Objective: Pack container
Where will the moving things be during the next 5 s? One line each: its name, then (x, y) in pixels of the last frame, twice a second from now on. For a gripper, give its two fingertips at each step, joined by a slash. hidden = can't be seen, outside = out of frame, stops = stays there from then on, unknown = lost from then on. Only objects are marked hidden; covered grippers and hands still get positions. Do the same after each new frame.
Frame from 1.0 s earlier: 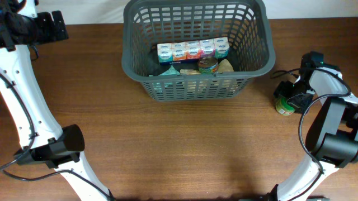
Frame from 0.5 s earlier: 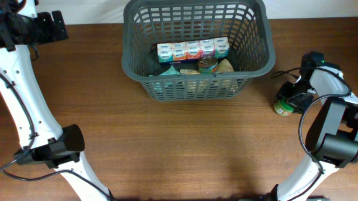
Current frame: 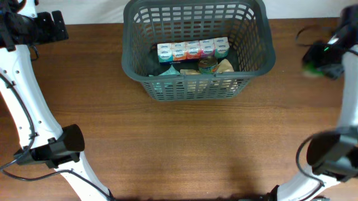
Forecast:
green-lidded jar: (313, 67) (262, 58) (215, 55) (194, 70) stops
robot's right gripper: (306, 60)/(322, 70) (271, 19)/(295, 21) (204, 55)/(221, 52) (189, 70)/(208, 64) outside outside (322, 78)/outside (288, 75)/(325, 76) (257, 117)/(287, 114) (255, 121)/(285, 116) (252, 123)/(281, 119)

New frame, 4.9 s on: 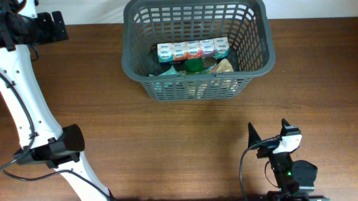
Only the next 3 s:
robot's left gripper: (29, 34)/(64, 28) (34, 38)/(70, 32) (63, 92)/(102, 91) (85, 120)/(117, 119) (88, 126)/(119, 124) stops

